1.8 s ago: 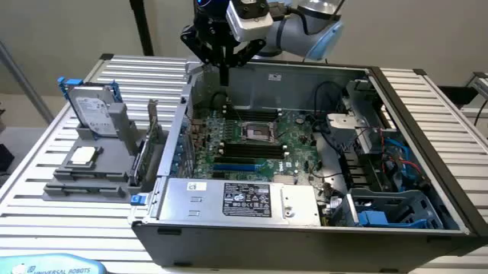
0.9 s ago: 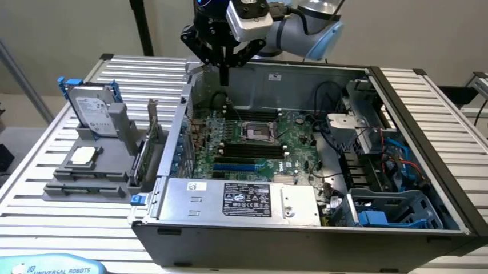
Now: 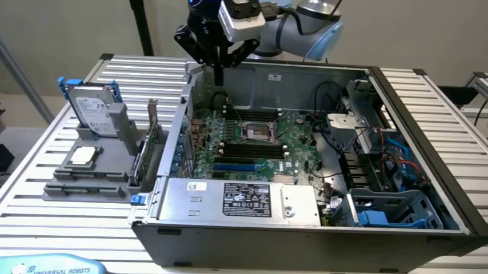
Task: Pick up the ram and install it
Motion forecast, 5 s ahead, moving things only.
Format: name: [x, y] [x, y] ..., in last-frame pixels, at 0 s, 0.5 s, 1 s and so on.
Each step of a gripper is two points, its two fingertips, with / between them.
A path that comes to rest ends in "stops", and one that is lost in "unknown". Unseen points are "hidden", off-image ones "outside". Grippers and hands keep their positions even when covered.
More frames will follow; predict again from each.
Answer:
gripper: [221, 82]/[221, 82] [209, 83]/[208, 83] [196, 83]/[195, 83] [182, 84]/[181, 84] [168, 84]/[168, 84] [156, 87]/[156, 87] [144, 91]/[144, 91] [131, 95]/[130, 95] [118, 97]/[117, 97] [105, 99]/[104, 99] [91, 102]/[91, 102]

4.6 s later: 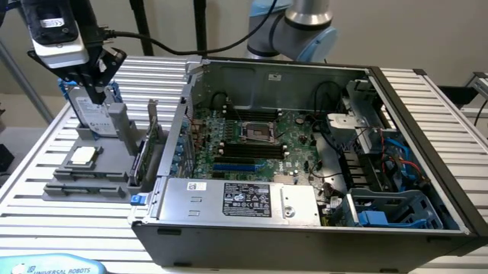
gripper: [102, 99]/[102, 99] [89, 103]/[88, 103] [75, 106]/[75, 106] [63, 109]/[62, 109] [59, 110]/[59, 110] [59, 110]/[59, 110] [59, 110]/[59, 110] [58, 111]/[58, 111] stops

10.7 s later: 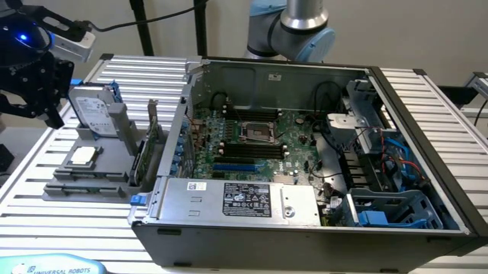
gripper: [56, 124]/[56, 124] [59, 125]/[59, 126] [61, 127]/[61, 127] [61, 128]/[61, 129] [59, 133]/[59, 134] [60, 136]/[60, 137] [61, 139]/[61, 140] [63, 142]/[60, 145] [64, 146]/[60, 152] [65, 152]/[61, 159] [65, 159]/[61, 166]

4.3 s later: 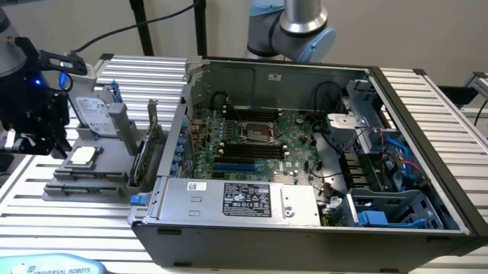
gripper: [65, 150]/[61, 156] [65, 156]/[61, 163] [66, 161]/[62, 168] [69, 164]/[66, 171] [73, 168]/[69, 175] [75, 171]/[71, 178] [77, 174]/[74, 181] [81, 174]/[74, 187] [83, 176]/[76, 190] [85, 179]/[78, 193] [87, 182]/[81, 195]

